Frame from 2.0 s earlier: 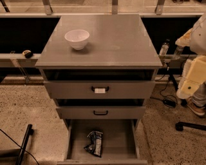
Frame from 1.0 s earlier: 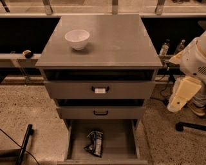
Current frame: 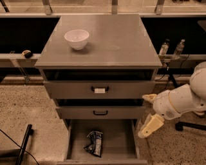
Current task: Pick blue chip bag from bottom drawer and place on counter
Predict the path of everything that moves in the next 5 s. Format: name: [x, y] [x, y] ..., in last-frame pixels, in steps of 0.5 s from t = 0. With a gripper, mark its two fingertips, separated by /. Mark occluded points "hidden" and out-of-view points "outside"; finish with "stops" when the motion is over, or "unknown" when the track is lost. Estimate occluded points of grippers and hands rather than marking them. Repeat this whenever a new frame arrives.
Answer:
robot gripper: [143, 97]/[140, 136] [140, 101]/[133, 138] [131, 109]/[122, 144] [130, 109]/[122, 144] [127, 112]/[119, 144] [124, 116]/[118, 146] [122, 114]/[119, 143] [116, 116]/[114, 145] [112, 121]/[113, 150] [110, 123]/[111, 151] [106, 126]/[106, 153]

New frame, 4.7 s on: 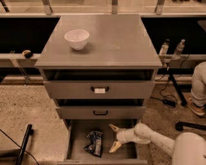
blue chip bag: [95, 143] [95, 143] [94, 144] [92, 146] [90, 148] [95, 143] [100, 139] [106, 137] [113, 122] [120, 106] [126, 96]
robot gripper: [109, 125]/[110, 152] [104, 127]/[104, 153] [100, 130]/[99, 154] [95, 135]/[95, 154] [90, 139]/[90, 154] [96, 136]/[96, 149] [101, 133]/[101, 144] [108, 131]/[108, 143] [115, 116]/[116, 129] [122, 100]/[124, 114] [127, 89]/[129, 104]

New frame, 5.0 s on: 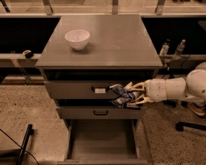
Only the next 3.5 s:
blue chip bag: [126, 96] [127, 82] [127, 69] [125, 55] [123, 47] [120, 37] [117, 31] [118, 40]
robot gripper: [127, 89]/[129, 104] [129, 75]/[131, 91] [131, 62]/[132, 77] [130, 47]/[128, 62] [129, 39]/[124, 51] [126, 30]/[121, 40] [122, 23]/[117, 32] [125, 22]/[114, 42]

